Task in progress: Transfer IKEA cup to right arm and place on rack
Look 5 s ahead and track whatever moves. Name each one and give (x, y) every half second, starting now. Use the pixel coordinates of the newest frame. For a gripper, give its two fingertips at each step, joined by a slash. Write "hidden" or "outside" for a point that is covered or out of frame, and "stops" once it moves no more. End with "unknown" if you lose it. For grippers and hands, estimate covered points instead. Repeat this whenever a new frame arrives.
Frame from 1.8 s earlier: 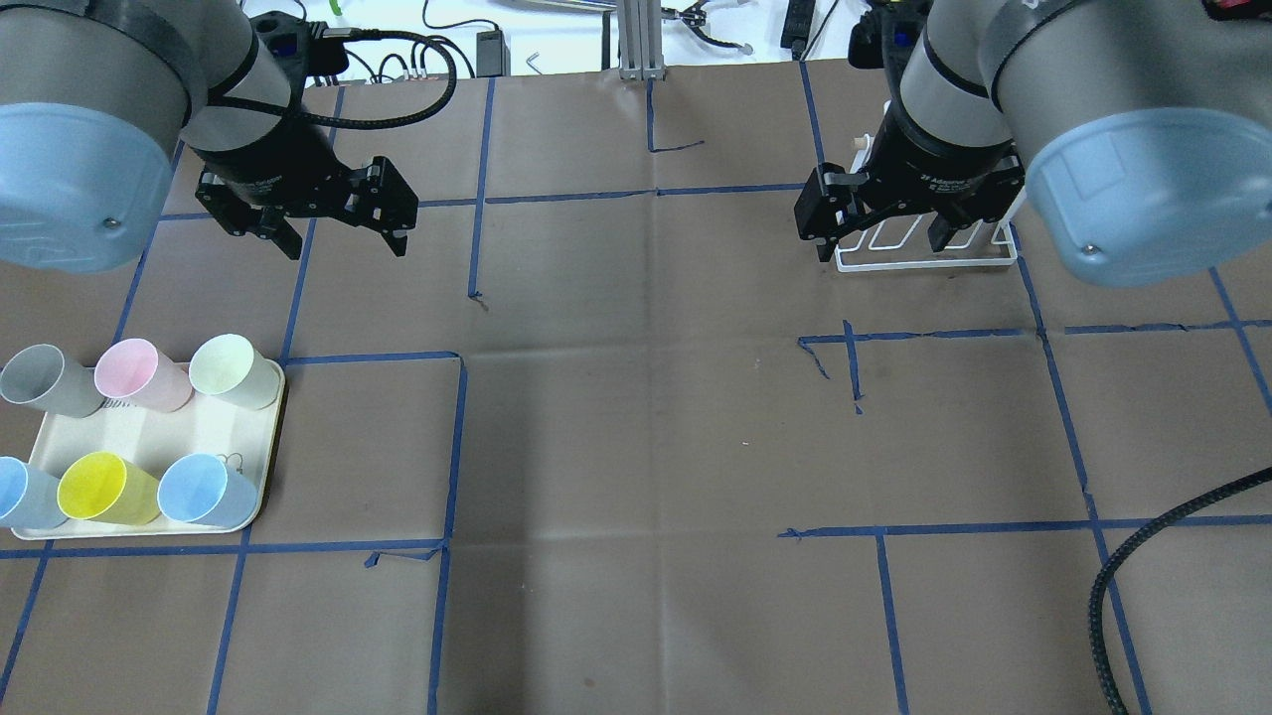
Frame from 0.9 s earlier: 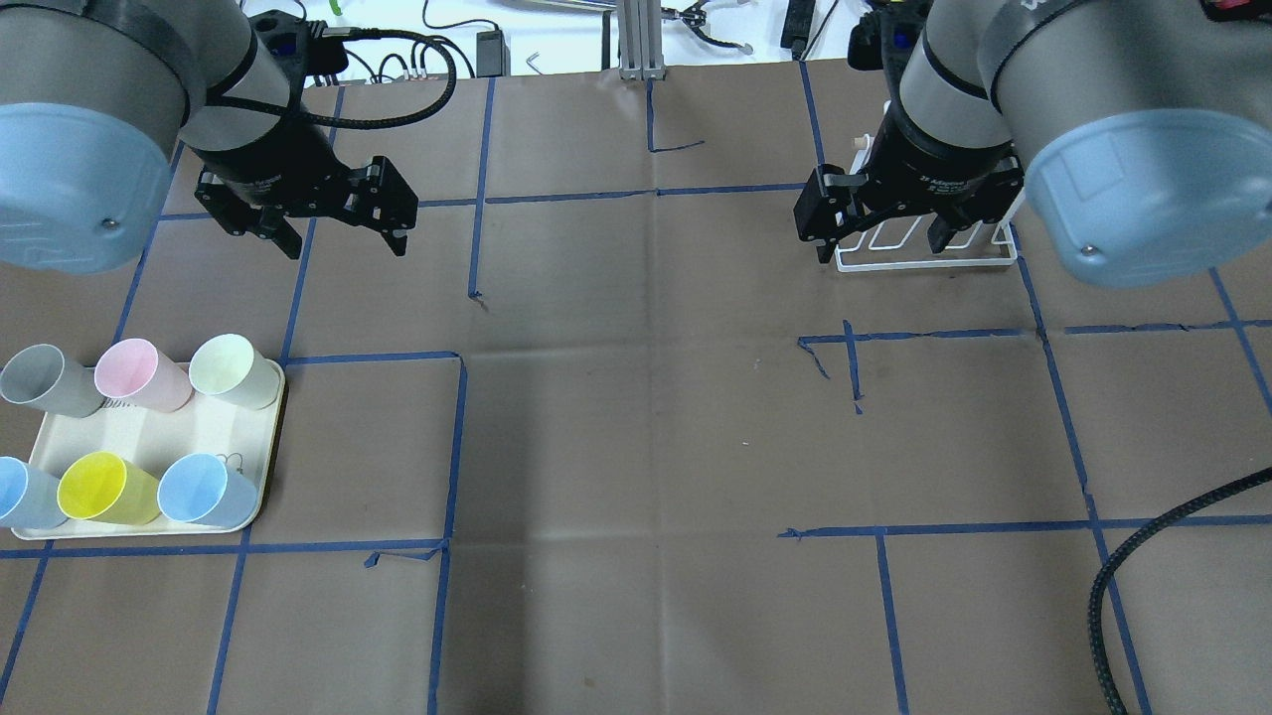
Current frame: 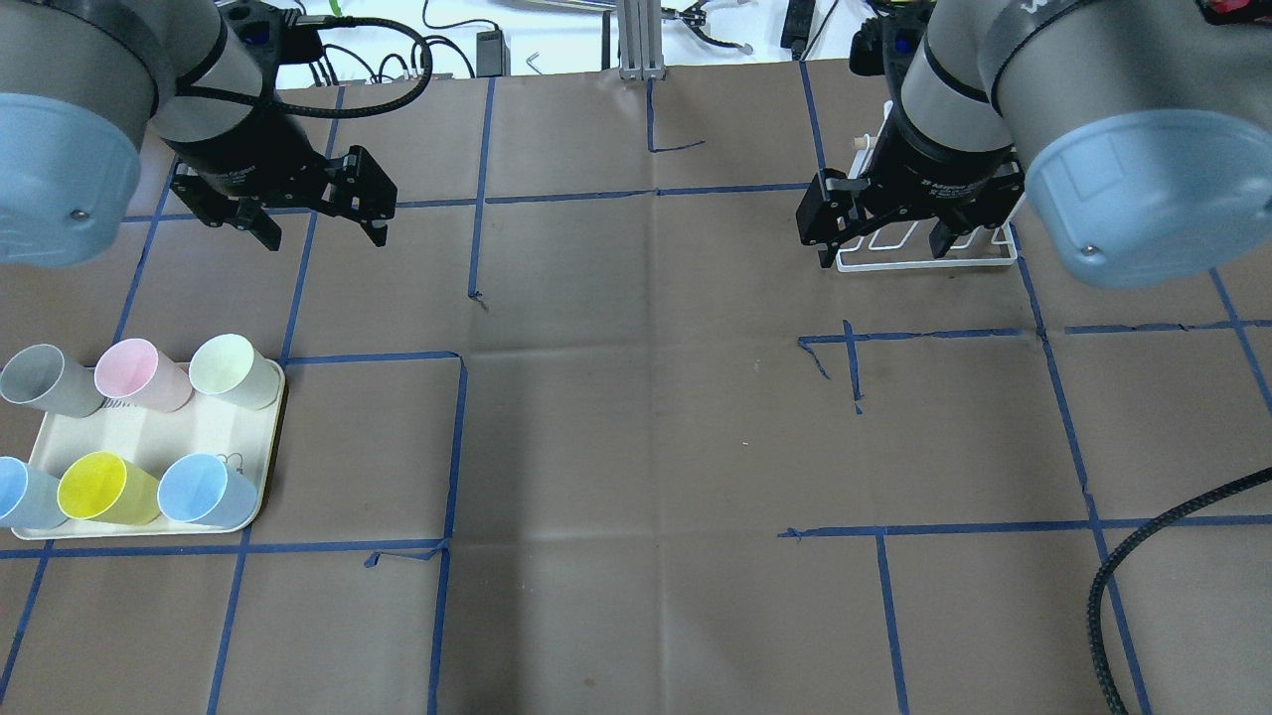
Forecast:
white plastic cup: (235, 371) (235, 371) (235, 371) (235, 371) (235, 371) (235, 371) (235, 371) (235, 373) (223, 368) (159, 310) (110, 253)
robot's left gripper: (279, 242)/(376, 238) (177, 248)/(272, 247) (87, 286)/(176, 288) (119, 309)/(202, 311) (168, 334)/(244, 333) (206, 362)/(277, 360) (214, 377)/(284, 377) (224, 378)/(276, 378) (242, 366)/(244, 366) (175, 296)/(177, 296) (115, 235)/(117, 234)
robot's right gripper: (827, 260)/(928, 252) (825, 281)/(924, 273) (824, 281)/(923, 273) (827, 281)/(926, 272) (828, 276)/(928, 267) (828, 275)/(928, 266) (828, 276)/(928, 267) (827, 276)/(927, 268) (820, 265)/(919, 259) (804, 223)/(901, 240) (773, 192)/(858, 231)

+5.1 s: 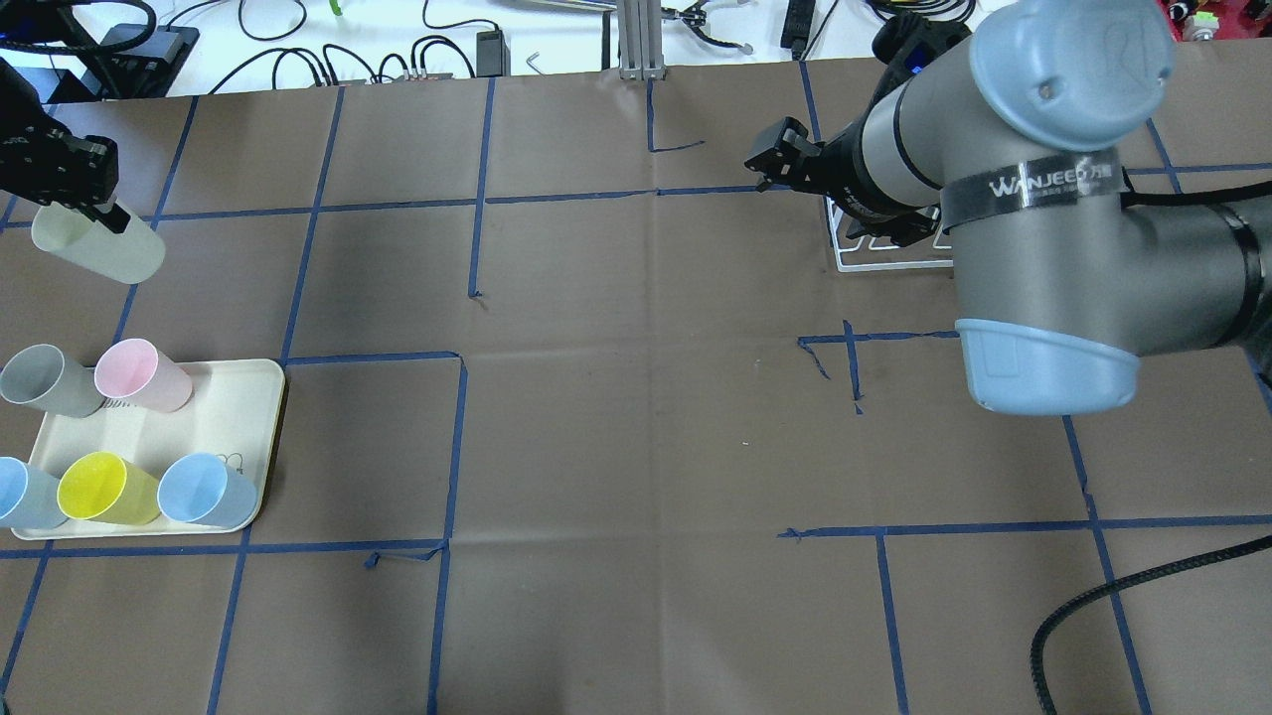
white plastic cup: (99, 240) (229, 141) (352, 78) (459, 100) (538, 122) (578, 159) (591, 177) stops
robot's left gripper: (119, 226)/(121, 226) (235, 133)/(237, 132) (363, 49)/(365, 49) (484, 73)/(485, 73) (554, 159)/(555, 160) (588, 205)/(589, 207) (591, 211)/(592, 212) stops
robot's right gripper: (767, 185)/(849, 228) (737, 167)/(800, 229) (720, 166)/(759, 242) (728, 171)/(744, 260) (734, 181)/(739, 273) (707, 198)/(716, 290) (671, 189)/(682, 281) (643, 148)/(656, 240) (628, 127)/(641, 219) (622, 126)/(635, 217) (615, 131)/(629, 222)

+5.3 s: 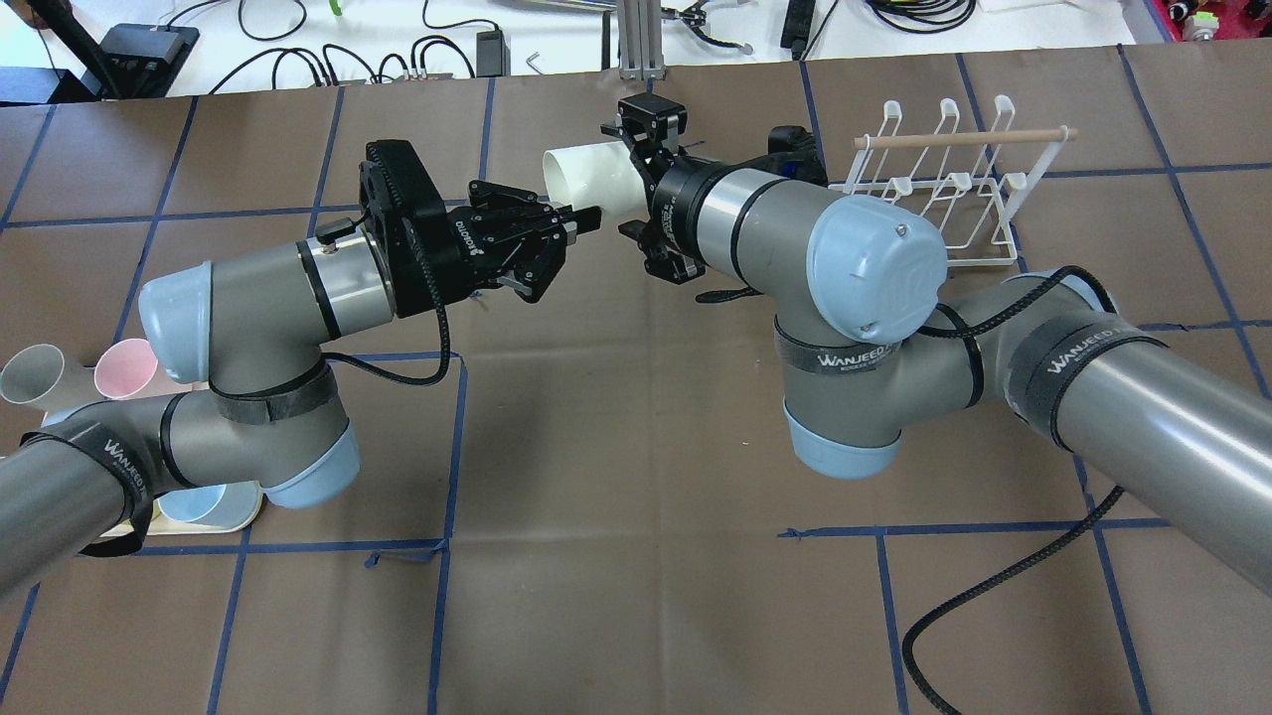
white plastic cup: (598, 181) (598, 181) (598, 181) (597, 179) (596, 177) (595, 175) (594, 176) (594, 179) (625, 150) (683, 103) (746, 78)
robot's left gripper: (599, 212)/(600, 214) (599, 212)/(600, 214) (599, 212)/(600, 214) (598, 210)/(600, 212) (598, 209)/(600, 211) (598, 209)/(599, 211) (591, 197)/(601, 211) (567, 177)/(603, 225) (485, 153)/(534, 206) (423, 141)/(479, 182) (383, 131)/(448, 155)
robot's right gripper: (613, 131)/(627, 222) (610, 137)/(623, 219) (610, 141)/(622, 214) (610, 134)/(621, 208) (609, 133)/(620, 205) (608, 136)/(619, 202) (608, 135)/(619, 202) (608, 136)/(619, 202) (632, 114)/(640, 180) (696, 47)/(714, 111) (768, 20)/(810, 63)

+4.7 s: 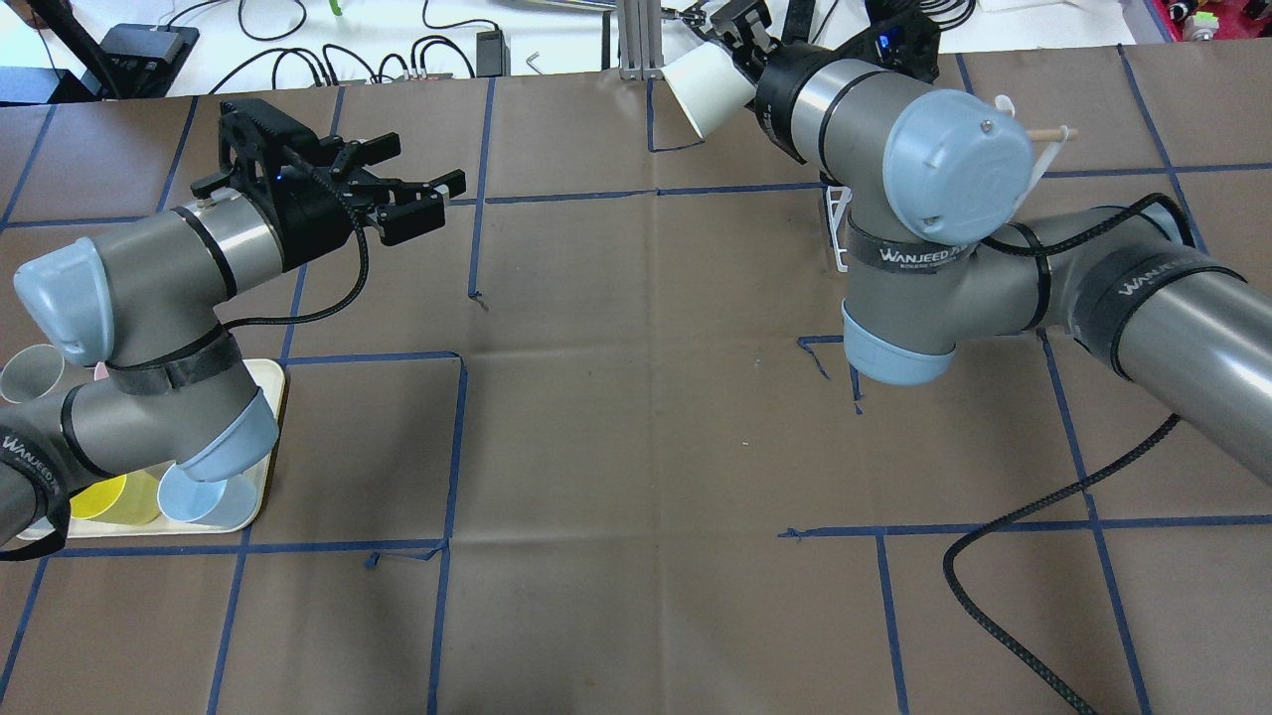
white plastic cup: (708, 85) (769, 73) (870, 55) (893, 47) (901, 66) (896, 92) (891, 109) (885, 121) stops
robot's left gripper: (403, 141)/(463, 176) (382, 123)/(452, 142) (342, 147)/(425, 154) (277, 211)/(374, 213) (252, 261)/(354, 262) (163, 327)/(262, 331) (84, 413)/(174, 416) (112, 448)/(199, 450) (180, 474)/(258, 476) (198, 481)/(274, 482) (205, 483)/(266, 484)
robot's right gripper: (719, 34)/(746, 92) (804, 14)/(852, 48) (867, 3)/(924, 14) outside (884, 35)/(939, 32) (881, 58)/(934, 56) (877, 69)/(935, 67) (873, 64)/(947, 61) (878, 22)/(959, 18) outside (846, 22)/(930, 52)

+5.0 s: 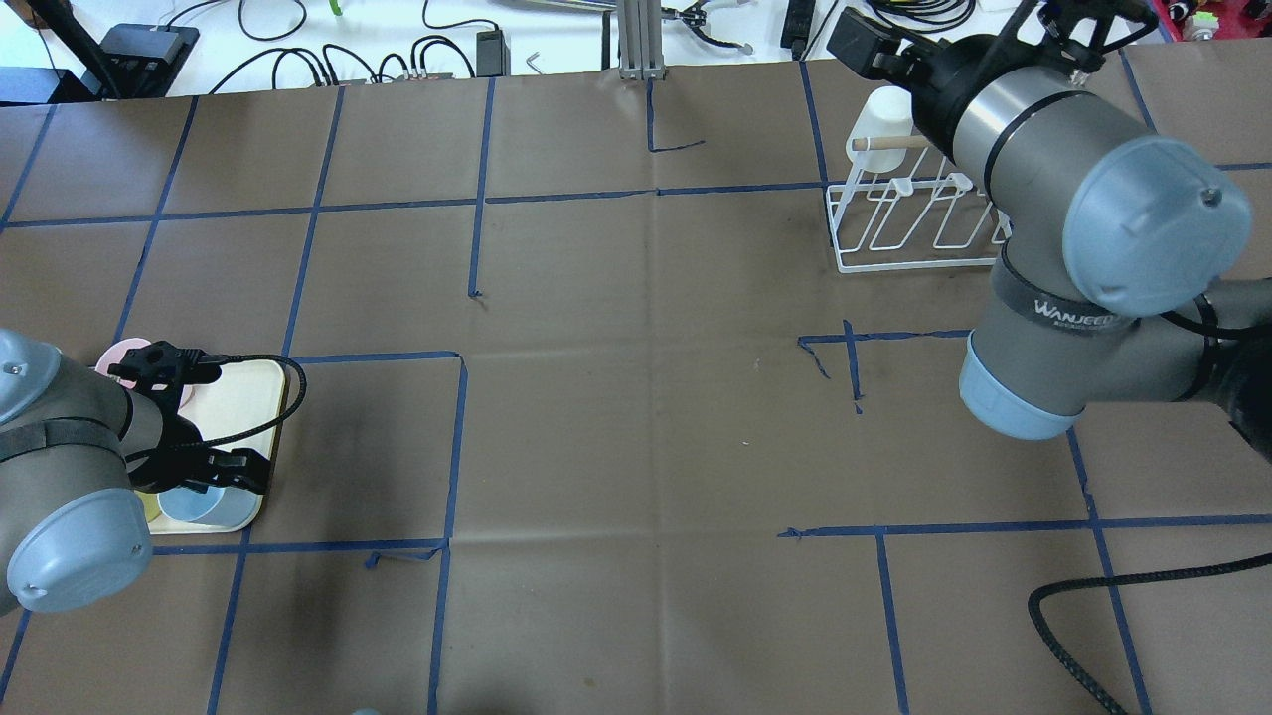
light blue plastic cup: (207, 491) (203, 486) (184, 469) (111, 407) (66, 303) (177, 200) (302, 103) (392, 59) (509, 94) (544, 113) (579, 131)
robot's left gripper: (203, 482)/(267, 483) (239, 491)/(245, 491) (211, 467)/(214, 467) (134, 397)/(136, 397) (79, 293)/(82, 293) (183, 192)/(186, 192) (318, 74)/(320, 75) (446, 72)/(448, 73) (511, 122)/(513, 124) (546, 156)/(547, 158) (579, 158)/(581, 160)
robot's right gripper: (849, 18)/(934, 47) (817, 57)/(875, 121) (807, 63)/(830, 153) (806, 76)/(802, 175) (805, 93)/(797, 191) (804, 95)/(797, 193) (804, 94)/(797, 192) (794, 106)/(789, 204) (753, 127)/(753, 225) (717, 140)/(714, 241) (686, 153)/(687, 252)

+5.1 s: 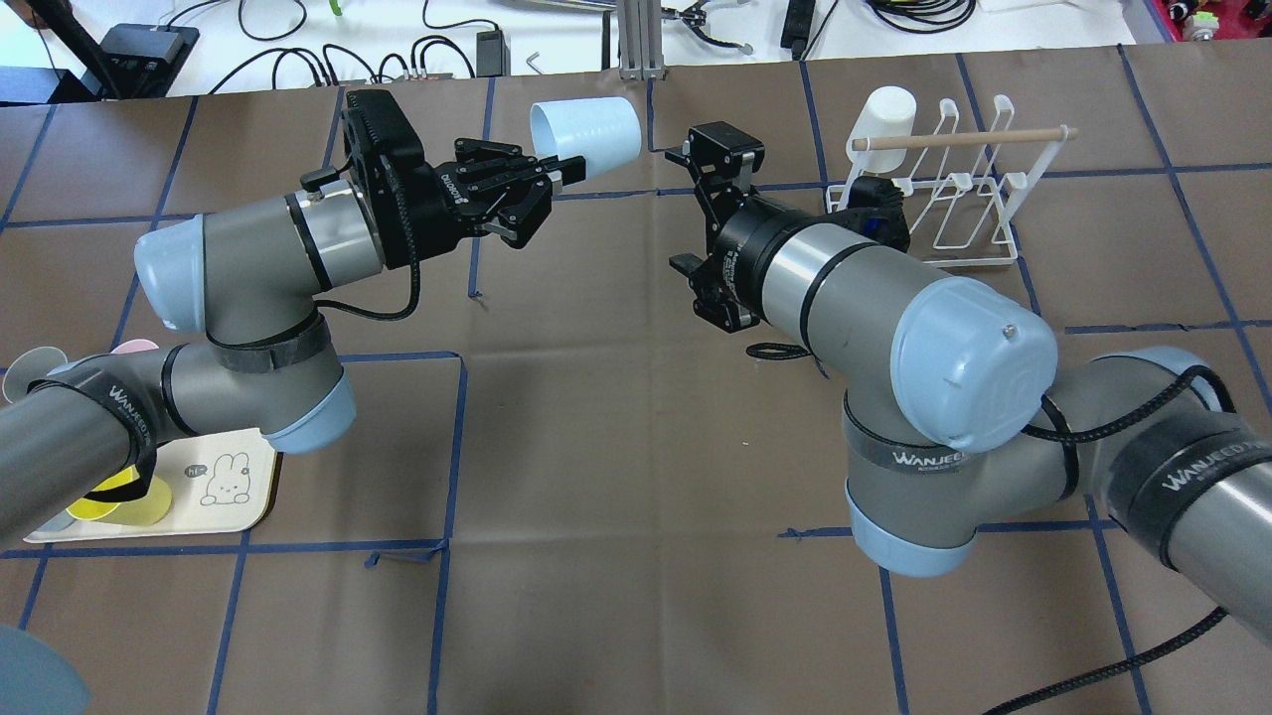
light blue plastic cup: (586, 135) (593, 160) (594, 163) (594, 165) (594, 165) (594, 165) (594, 165) (592, 165) (590, 165) stops
robot's left gripper: (583, 163)/(584, 165) (590, 191)/(591, 193) (591, 193)/(592, 195) (591, 193)/(592, 195) (591, 193)/(592, 195) (591, 193)/(592, 195) (590, 193)/(591, 195) (589, 193)/(591, 195) (589, 193)/(590, 195) (586, 187)/(588, 191) (569, 171)/(590, 198)
robot's right gripper: (678, 155)/(680, 253) (649, 141)/(655, 238) (635, 132)/(646, 226) (627, 119)/(641, 212) (625, 116)/(639, 208) (618, 105)/(632, 196) (609, 107)/(624, 198) (605, 110)/(620, 199) (603, 118)/(616, 192) (593, 124)/(605, 188) (592, 125)/(604, 189)

